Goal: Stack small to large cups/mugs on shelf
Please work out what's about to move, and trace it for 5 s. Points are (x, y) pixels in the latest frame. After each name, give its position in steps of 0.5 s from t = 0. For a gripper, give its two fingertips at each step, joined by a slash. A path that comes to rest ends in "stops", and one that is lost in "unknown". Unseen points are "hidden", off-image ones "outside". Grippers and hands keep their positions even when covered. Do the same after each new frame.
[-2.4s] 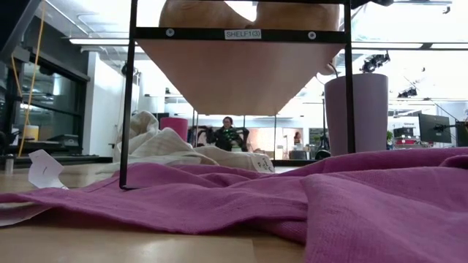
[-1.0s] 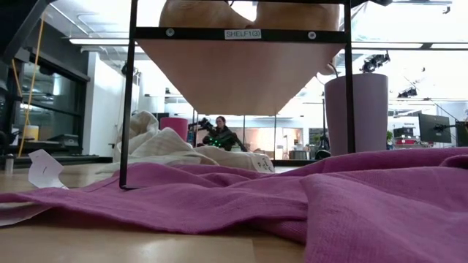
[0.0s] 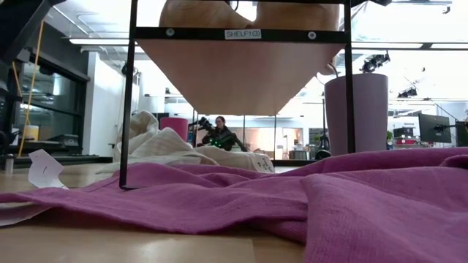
robot's left gripper: (211, 55)/(211, 55) (214, 59)/(214, 59) (214, 59)/(213, 58) (214, 59)/(213, 58) (215, 59)/(213, 57) (214, 62)/(212, 59) (216, 61)/(214, 58) (229, 33)/(228, 31) (202, 1)/outside outside outside
robot's right gripper: (342, 18)/(343, 22) (342, 18)/(343, 22) (342, 18)/(343, 22) (342, 18)/(343, 22) (342, 18)/(343, 22) (342, 18)/(343, 22) (342, 18)/(343, 22) (342, 18)/(343, 22) (347, 21)/(347, 25) (339, 7)/(340, 11) (357, 8)/(357, 15)

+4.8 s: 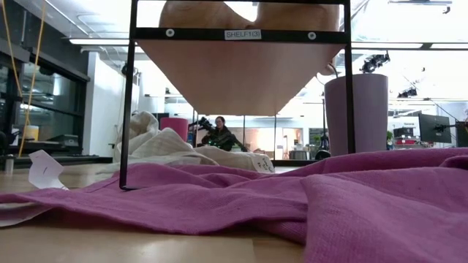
robot's left gripper: outside (137, 11)/(136, 7) (133, 20)/(133, 17) (125, 30)/(125, 27) (102, 22)/(101, 18) (93, 23)/(92, 19) stops
robot's right gripper: outside (366, 43)/(366, 50) (383, 53)/(382, 58) (394, 63)/(387, 72) (358, 86)/(352, 91) (366, 91)/(360, 95) (370, 90)/(364, 94) (370, 87)/(363, 92) (374, 91)/(367, 95) (366, 96)/(356, 102) (363, 108)/(353, 112)

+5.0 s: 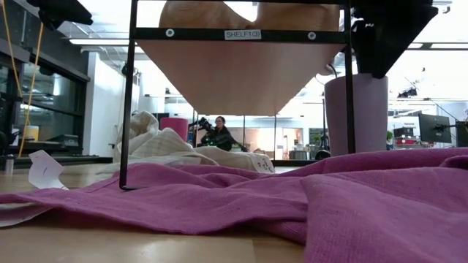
lavender plastic cup: (357, 121) (357, 121) (360, 121) (367, 120) (386, 117) (409, 112) (414, 106) (408, 84) (389, 53) (366, 23) (347, 0)
robot's left gripper: (93, 23)/(92, 19) (93, 23)/(92, 19) (93, 23)/(92, 19) (93, 23)/(92, 18) (93, 23)/(92, 18) (93, 22)/(91, 18) (93, 22)/(92, 18) (93, 22)/(92, 18) (99, 14)/(98, 10) outside (145, 8)/(145, 4)
robot's right gripper: (363, 108)/(353, 112) (357, 110)/(350, 112) (360, 110)/(356, 112) (362, 111)/(362, 111) (383, 109)/(383, 109) (414, 104)/(414, 104) (418, 101)/(418, 101) (402, 66)/(402, 66) (396, 40)/(396, 40) (373, 20)/(373, 20) outside

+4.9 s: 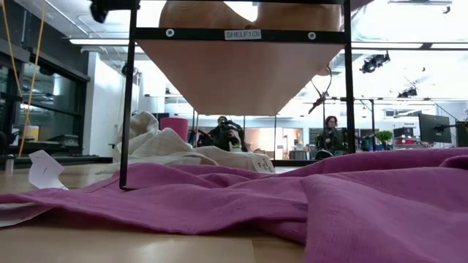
robot's left gripper: (140, 7)/(140, 3) (156, 9)/(156, 5) (158, 7)/(157, 3) (158, 4)/outside stops
robot's right gripper: outside outside outside outside (292, 8)/(292, 8) (280, 12)/(280, 12) (276, 25)/(276, 25) (272, 39)/(272, 39) (269, 47)/(269, 47) (266, 51)/(266, 51) (269, 53)/(269, 53)

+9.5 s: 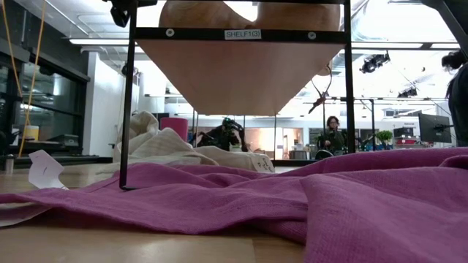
robot's left gripper: (157, 2)/outside (157, 2)/outside (157, 2)/outside (157, 2)/outside (157, 2)/outside (157, 1)/outside (157, 1)/outside (157, 1)/outside (157, 1)/outside (157, 1)/outside (171, 36)/(171, 33)
robot's right gripper: (272, 58)/(272, 58) (272, 58)/(272, 58) (272, 58)/(272, 58) (272, 58)/(272, 58) (271, 59)/(271, 59) (271, 62)/(271, 62) (270, 61)/(270, 63) (270, 61)/(270, 63) (267, 57)/(267, 59) (261, 53)/(260, 55) (233, 20)/(233, 22)

